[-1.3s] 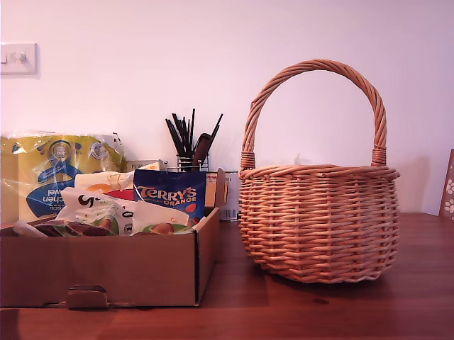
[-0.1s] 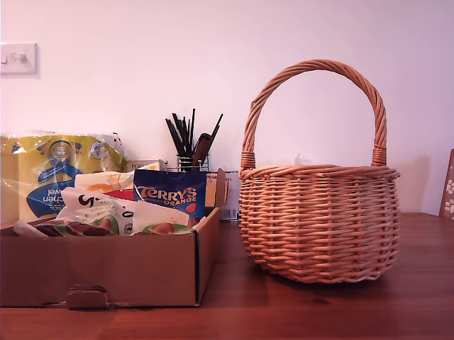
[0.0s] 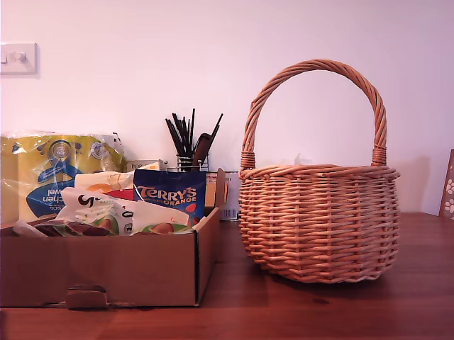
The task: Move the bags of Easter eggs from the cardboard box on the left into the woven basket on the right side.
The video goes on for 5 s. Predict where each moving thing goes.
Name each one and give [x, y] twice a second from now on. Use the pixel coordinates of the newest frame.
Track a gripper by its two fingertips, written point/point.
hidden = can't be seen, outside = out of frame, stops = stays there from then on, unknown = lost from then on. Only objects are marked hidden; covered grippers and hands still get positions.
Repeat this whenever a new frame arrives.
white and green chocolate egg bag: [82, 218] [82, 218] [82, 218] [82, 218] [82, 218] [82, 220] [82, 226] [83, 228] [81, 226] [75, 204] [103, 167]
left gripper: outside outside outside [19, 73]/[23, 68] [64, 162]/[71, 143] [91, 229]/[100, 197] [97, 240]/[107, 215] [98, 236]/[104, 222] [97, 228]/[101, 222] [93, 194]/[97, 189] [118, 149]/[121, 144]
right gripper: outside outside outside [429, 59]/[423, 48] [421, 75]/[415, 63] [418, 84]/[411, 72] stops

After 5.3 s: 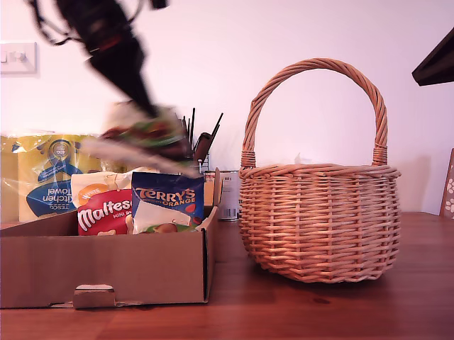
white and green chocolate egg bag: [144, 140] [231, 112] [304, 96] [323, 127] hidden hidden hidden hidden hidden hidden hidden
left gripper: [153, 118]/[157, 113] [235, 89]/[238, 85] [304, 72]/[308, 68] [326, 103]/[331, 98] [312, 99]/[316, 93] [281, 92]/[286, 87] [204, 124]/[207, 118] [186, 205]/[190, 198] [163, 202]/[168, 195] [160, 226]/[165, 220] [159, 236]/[164, 230]
right gripper: [419, 86]/[412, 73] [416, 105]/[409, 93] [414, 120]/[406, 108] [414, 120]/[406, 108] [414, 120]/[406, 108] [414, 120]/[406, 108] [414, 119]/[406, 108] [414, 120]/[406, 108] [418, 124]/[410, 113] stops

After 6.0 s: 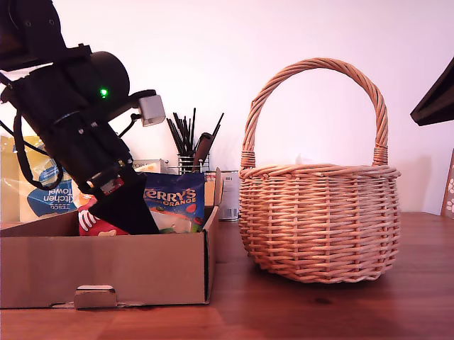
white and green chocolate egg bag: [157, 239] [154, 237] [151, 236] [151, 239] [152, 245] [152, 236] [147, 191] [175, 120] [243, 122] [294, 158] [303, 183]
left gripper: [157, 245]/[162, 239] [151, 224]/[156, 219] [146, 214]/[151, 209] [147, 245]/[152, 238] [147, 253]/[152, 246] [147, 241]/[152, 236] [149, 190]/[154, 185] [179, 107]/[183, 102] [251, 106]/[254, 100] [307, 137]/[310, 131] [311, 134]/[315, 128]

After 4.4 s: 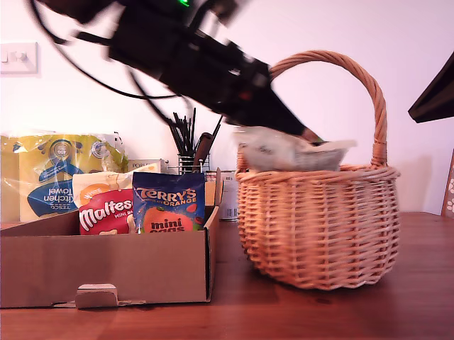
white and green chocolate egg bag: [292, 153] [301, 178] [305, 188] stops
left gripper: [306, 138]/[309, 132] [310, 135]/[314, 129] [275, 86]/[280, 80] [189, 80]/[194, 75] [144, 143]/[149, 137] [138, 181]/[147, 174] [142, 187]/[155, 175] [145, 203]/[161, 189] [144, 204]/[159, 190] [126, 200]/[144, 187] [121, 211]/[147, 190]
right gripper: [416, 123]/[409, 111] [416, 123]/[409, 111] [409, 114]/[403, 104] [352, 93]/[347, 85] [301, 100]/[295, 91] [302, 108]/[295, 98] stops

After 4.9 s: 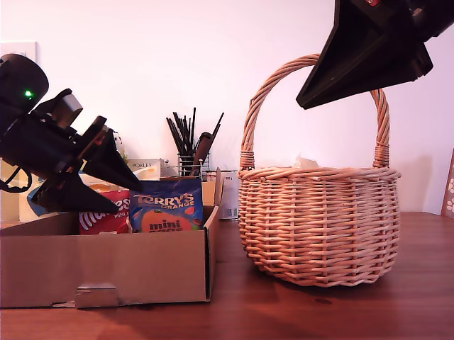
blue Terry's mini eggs bag: [166, 219] [167, 219] [171, 217] [182, 212] [189, 206] [184, 212] [187, 210] [187, 182] [188, 133] [191, 94] [203, 73]
red and white Maltesers bag: [117, 215] [117, 215] [119, 215] [126, 215] [129, 215] [129, 215] [132, 215] stops
cardboard box: [108, 252] [109, 252] [112, 252] [128, 252] [132, 252] [133, 253] [140, 252] stops
left gripper: [118, 210]/[143, 189] [134, 215]/[162, 193] [145, 217]/[173, 193] [152, 212]/[176, 195] [170, 216]/[182, 208] [180, 228]/[189, 223] [188, 229]/[195, 224] [185, 196]/[192, 191] [184, 145]/[191, 141] [185, 108]/[193, 104] [195, 85]/[204, 81]
right gripper: [304, 109]/[297, 99] [302, 106]/[294, 96] [302, 105]/[294, 95] [300, 103]/[292, 93] [300, 103]/[292, 93] [300, 103]/[292, 93] [300, 103]/[292, 93] [300, 103]/[292, 93] [302, 107]/[295, 97] [308, 112]/[301, 103] [327, 123]/[320, 115]

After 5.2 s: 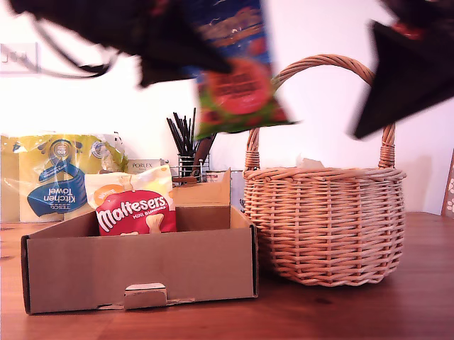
blue Terry's mini eggs bag: [232, 64] [297, 79] [321, 102] [334, 123] [352, 134] [353, 146] [351, 147] [349, 148] [347, 147] [344, 132] [339, 119]
left gripper: [223, 74]/[233, 69] [291, 97]/[297, 93] [320, 118]/[325, 114] [331, 136]/[337, 130] [330, 155]/[340, 141] [318, 165]/[325, 154] [267, 149]/[271, 144] [229, 139]/[233, 133] [208, 136]/[213, 130] [212, 134]/[217, 127] [214, 133]/[219, 126]
right gripper: [358, 139]/[353, 132] [432, 111]/[424, 104] [451, 101]/[442, 94] [450, 100]/[440, 93] [445, 96]/[433, 89] [430, 88]/[418, 80] [391, 91]/[380, 82] [355, 131]/[349, 122] [331, 156]/[329, 144] [321, 129]/[321, 119] [316, 92]/[317, 84]

